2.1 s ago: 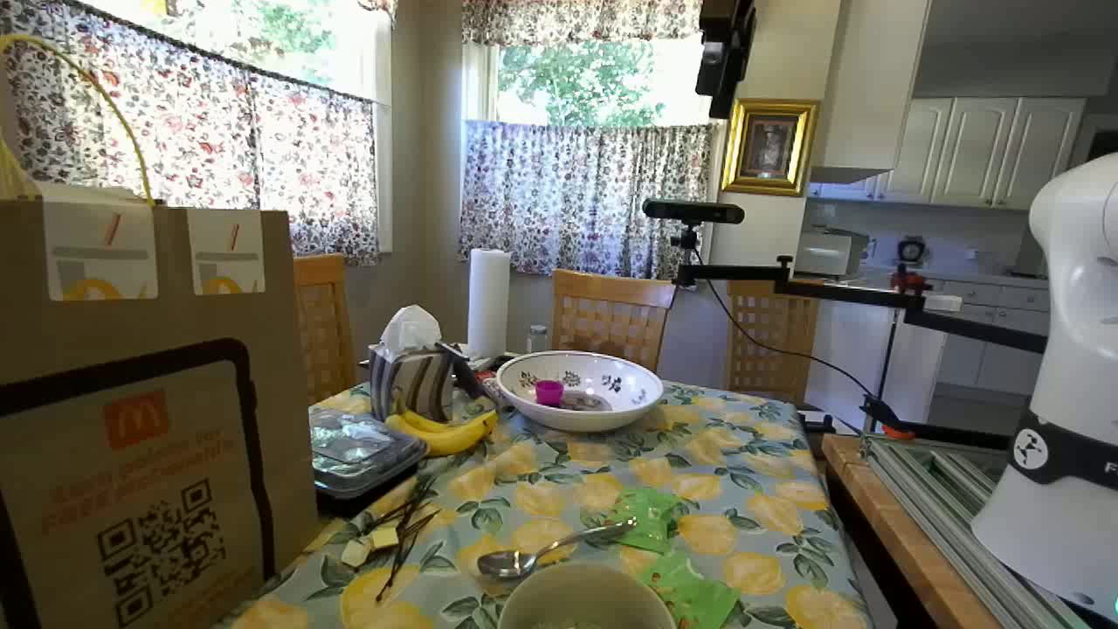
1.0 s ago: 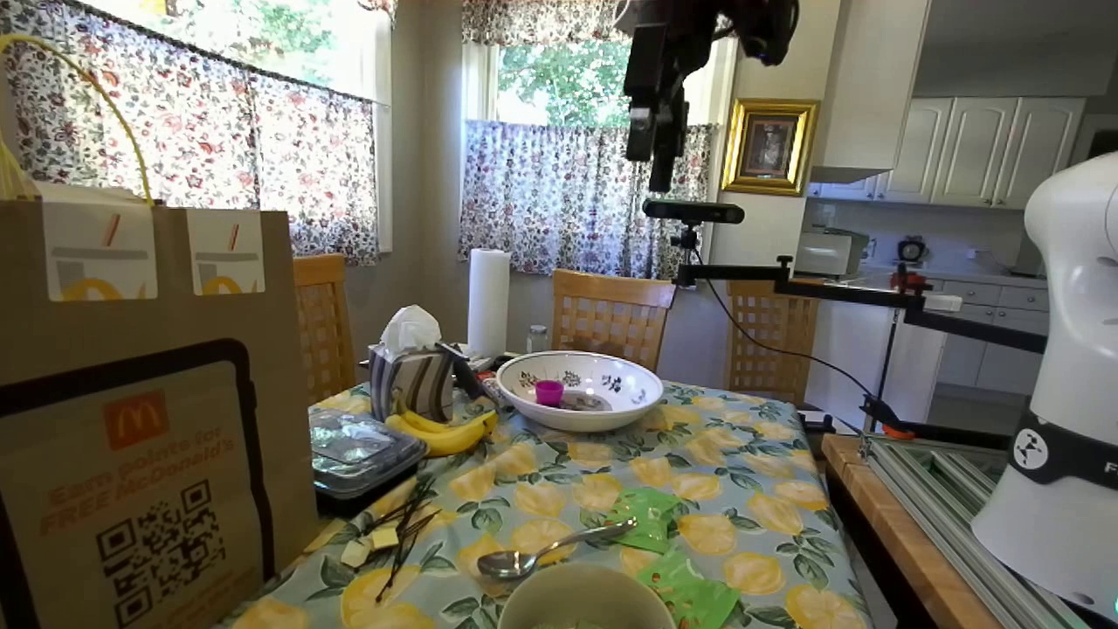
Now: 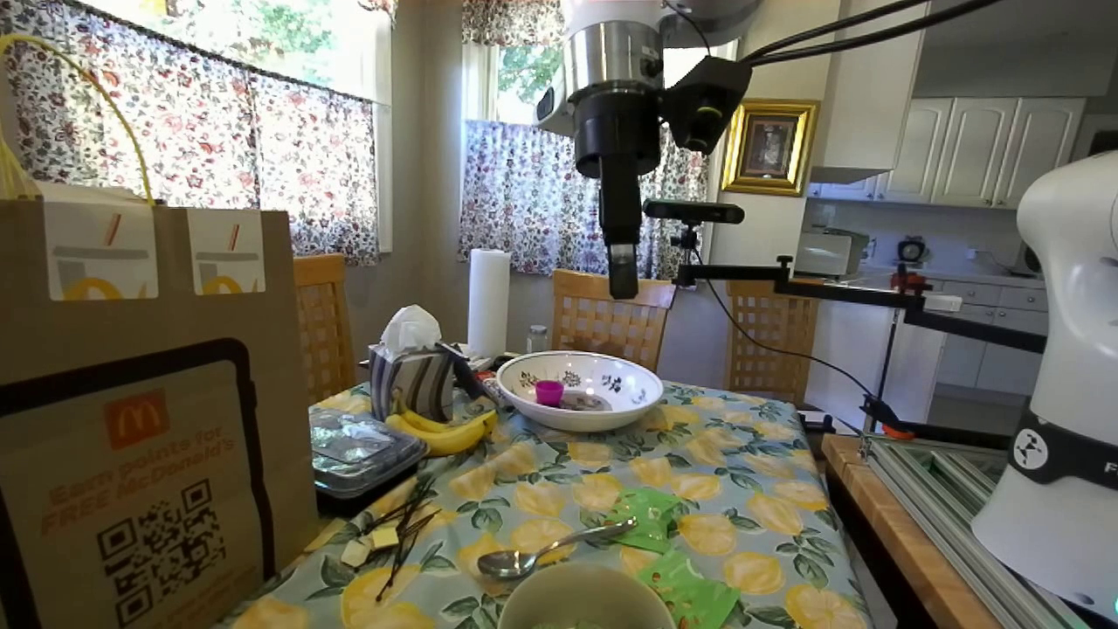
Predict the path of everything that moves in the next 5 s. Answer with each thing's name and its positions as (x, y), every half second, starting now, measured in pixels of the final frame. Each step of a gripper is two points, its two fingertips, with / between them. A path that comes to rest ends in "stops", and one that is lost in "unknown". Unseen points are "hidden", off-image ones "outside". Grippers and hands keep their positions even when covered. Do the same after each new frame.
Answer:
gripper: (623, 299)/(624, 297) (622, 404)/(622, 422) (587, 498)/(588, 544) (576, 537)/(582, 599) (584, 544)/(597, 616) (558, 555)/outside (555, 561)/outside (552, 525)/(569, 595) (548, 513)/(572, 578) (544, 534)/(557, 574) (551, 554)/(553, 562)

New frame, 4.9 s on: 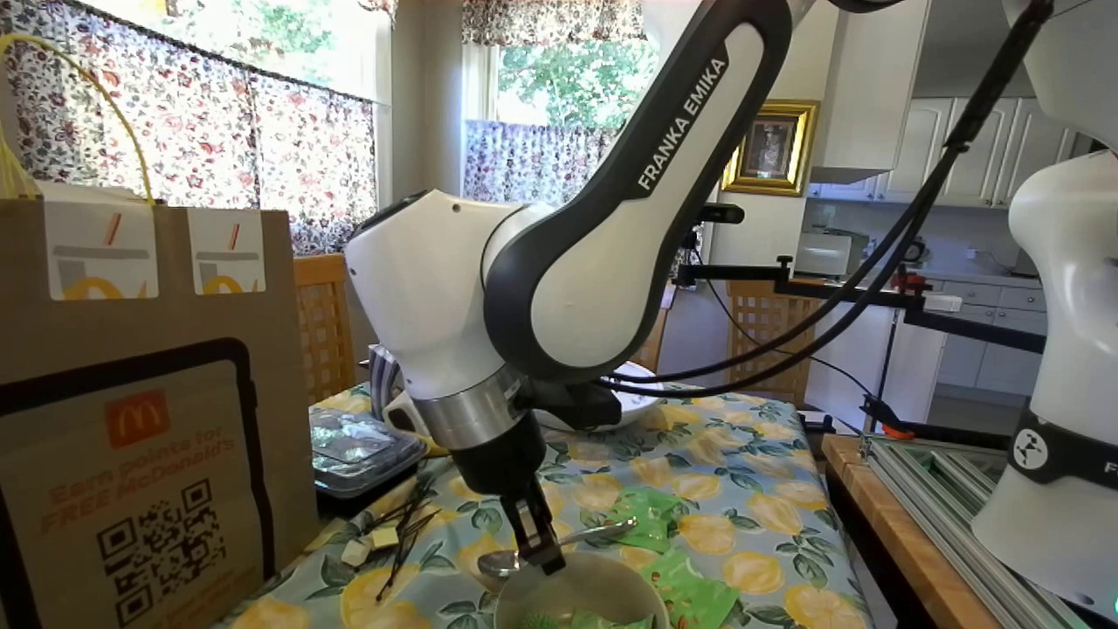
beige bowl: (582, 606) (567, 606) (550, 601) stops
green snack packet: (597, 624) (575, 625) (559, 622) stops
green spiky ball: (540, 627) (525, 625) (510, 620) (513, 615) (514, 613) (514, 613) (514, 613) hidden hidden hidden hidden
gripper: (549, 552)/(553, 564) (548, 555)/(550, 561) (538, 546)/(540, 552) (544, 529)/(544, 535) (541, 521)/(541, 549) (547, 507)/(550, 568) (554, 524)/(564, 592) (549, 535)/(557, 606) (533, 545)/(531, 619) (532, 562)/outside (537, 575)/outside

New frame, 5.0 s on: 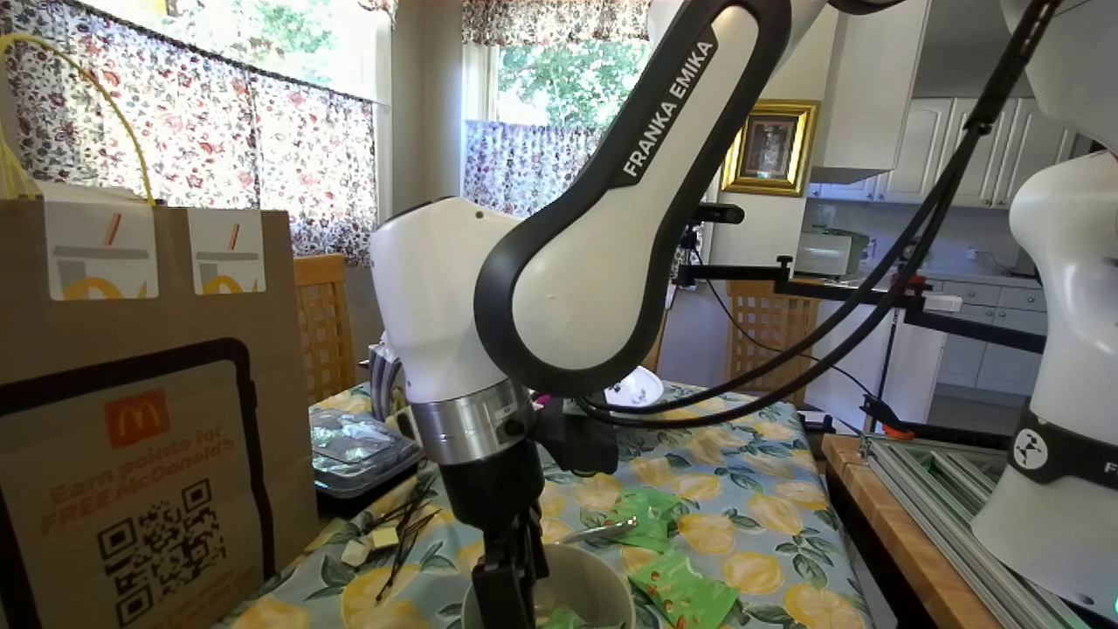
green snack packet: (561, 622) (561, 622) (561, 622) (561, 620) (558, 614) (559, 587) (568, 525) (578, 463) (568, 446) (550, 463) (536, 472)
gripper: (537, 575)/outside (545, 588)/outside (545, 608)/outside outside outside (539, 574)/(539, 575) (563, 486)/(562, 486) (575, 439)/(575, 439) (565, 433)/(564, 434) (545, 454)/(545, 455) (535, 460)/(534, 460)

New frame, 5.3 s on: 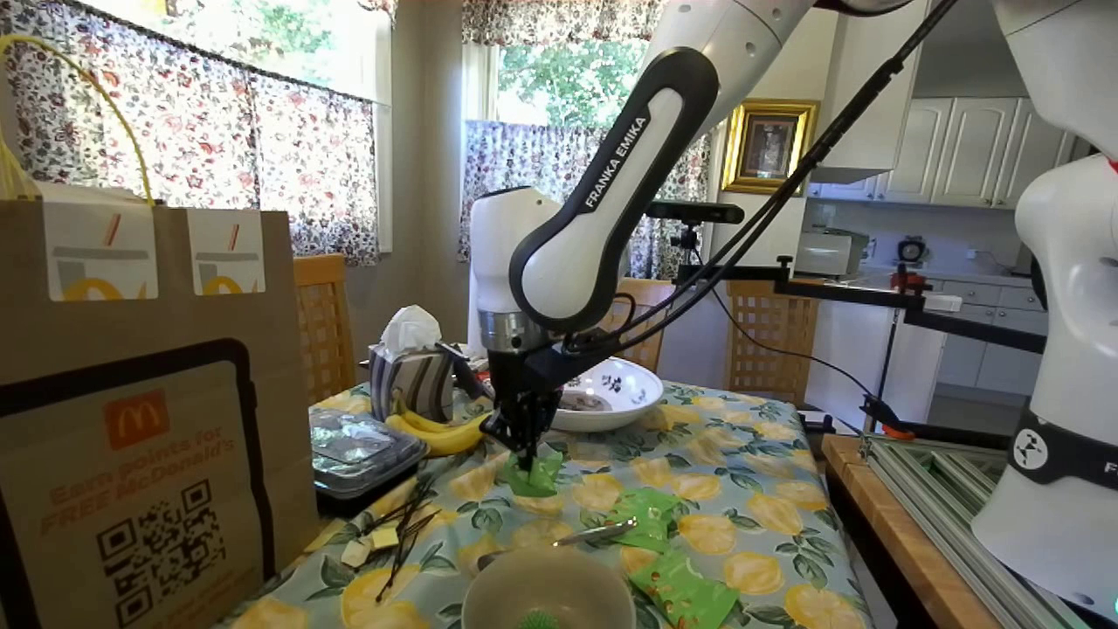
gripper: (529, 465)/(528, 466) (526, 464)/(499, 484) (536, 477)/(490, 519) (558, 484)/(521, 534) (547, 502)/(514, 560) (547, 532)/(520, 599) (539, 556)/outside (532, 570)/outside (532, 577)/outside (534, 584)/outside (535, 587)/outside

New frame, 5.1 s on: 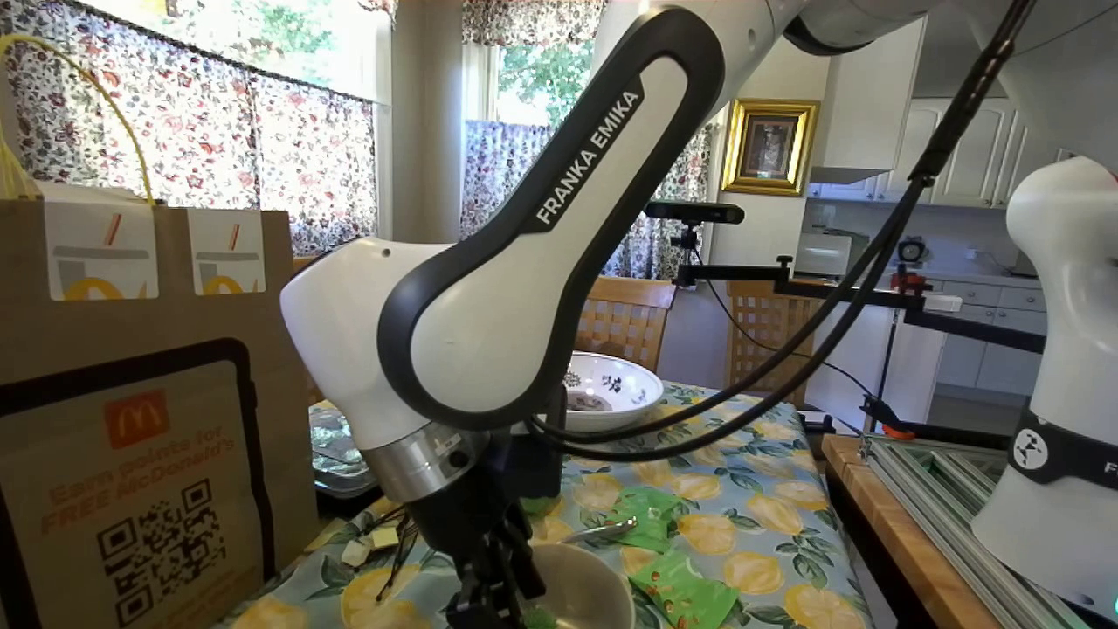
green spiky ball: (538, 625) (536, 618) (534, 611) (532, 585) (529, 506) (527, 496) (525, 519) (525, 535) (521, 536) (514, 546) (514, 550)
gripper: (534, 591)/outside (530, 618)/(529, 627) (526, 619)/(526, 620) (506, 576)/(506, 577) (513, 484)/(513, 485) (512, 479)/(512, 480) (510, 513)/(510, 514) (512, 526)/(511, 527) (508, 527)/(507, 527) (500, 534)/(500, 535) (497, 532)/(489, 550)

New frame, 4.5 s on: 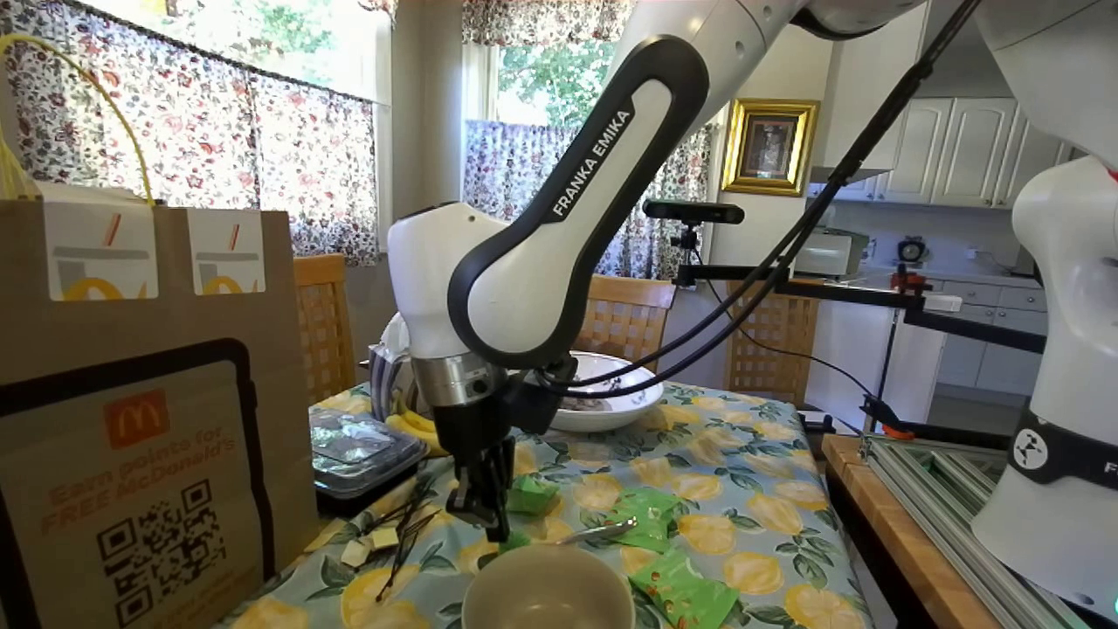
gripper: (499, 535)/(499, 536) (497, 531)/(488, 551) (494, 488)/(459, 534) (557, 458)/(530, 501) (564, 441)/(562, 493) (565, 444)/(564, 496) (558, 464)/(578, 519) (543, 478)/(571, 531) (538, 491)/(572, 541) (555, 508)/(588, 555) (560, 513)/(588, 555)

